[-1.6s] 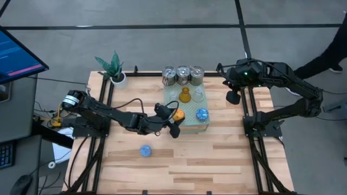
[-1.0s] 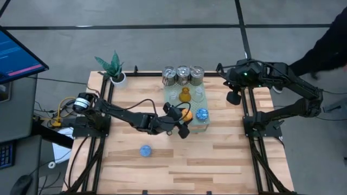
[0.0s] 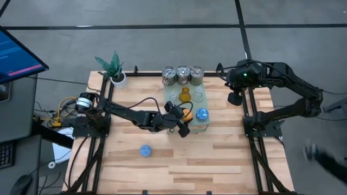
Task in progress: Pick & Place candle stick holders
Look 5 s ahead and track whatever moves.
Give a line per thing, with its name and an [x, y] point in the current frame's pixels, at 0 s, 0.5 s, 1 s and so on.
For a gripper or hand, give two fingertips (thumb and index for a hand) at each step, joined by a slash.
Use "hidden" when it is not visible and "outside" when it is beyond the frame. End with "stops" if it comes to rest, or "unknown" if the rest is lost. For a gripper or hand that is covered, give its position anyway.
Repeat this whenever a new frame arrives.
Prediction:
light blue candle tin: [145, 151] [145, 151] [145, 151] [145, 151] [145, 151] [145, 151] [142, 151] [139, 151] stops
robot's left gripper: [186, 109]/[192, 119] [186, 110]/[192, 119] [186, 108]/[193, 120] [169, 120]/[170, 136] [149, 147]/[148, 161] [151, 148]/[150, 161] [150, 148]/[150, 161] [145, 147]/[145, 159] [139, 145]/[140, 157] stops

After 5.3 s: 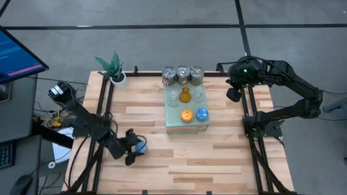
light blue candle tin: [141, 148] [155, 119] [169, 118] [171, 117] stops
robot's left gripper: [143, 144]/[144, 155] [157, 113]/[160, 124] [172, 111]/[175, 122] [172, 112]/[176, 122] [172, 110]/[176, 120] [173, 110]/[177, 120] [173, 110]/[177, 121] [170, 105]/[174, 117] [134, 82]/[133, 93] [131, 102]/[130, 106] [135, 115]/[135, 115]
robot's right gripper: [226, 81]/[226, 81] [226, 81]/[226, 81] [226, 81]/[226, 81] [226, 81]/[226, 81] [226, 81]/[226, 81] [226, 81]/[226, 81] [226, 81]/[226, 81] [225, 81]/[225, 81] [231, 72]/[231, 72] [239, 83]/[239, 83] [231, 91]/[231, 91]

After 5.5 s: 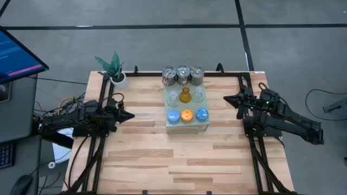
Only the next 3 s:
human hand: outside outside outside outside [2, 187]/[14, 175] [6, 192]/[21, 177] [8, 194]/[20, 180]
robot's right gripper: [224, 97]/[224, 97] [215, 107]/[215, 107] stops

